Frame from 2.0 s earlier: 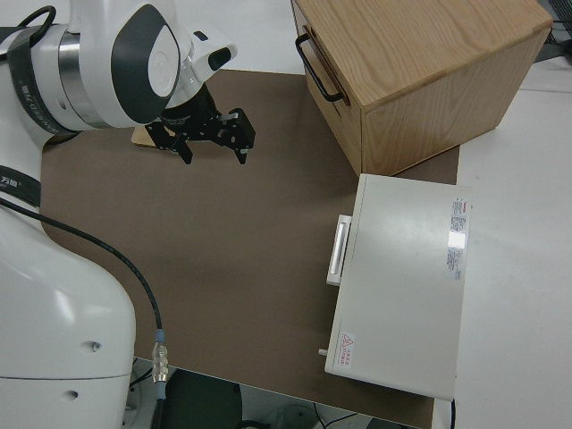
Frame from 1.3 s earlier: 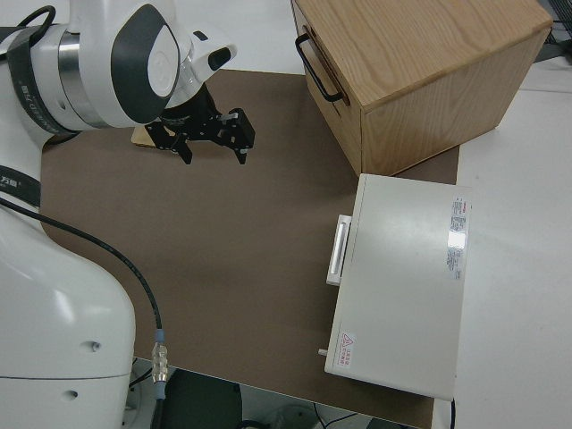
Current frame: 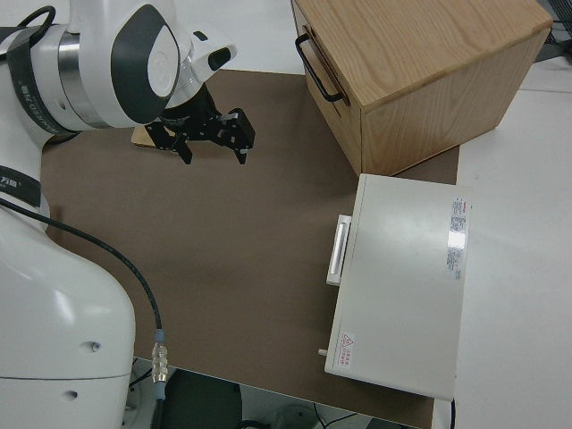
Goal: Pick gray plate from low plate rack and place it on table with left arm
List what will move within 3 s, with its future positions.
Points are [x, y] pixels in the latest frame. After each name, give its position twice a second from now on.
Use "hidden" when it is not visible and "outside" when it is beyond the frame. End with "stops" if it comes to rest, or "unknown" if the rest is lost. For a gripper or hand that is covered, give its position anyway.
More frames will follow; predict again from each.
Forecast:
gray plate: [20, 215] [26, 217] [32, 219] [38, 221] stops

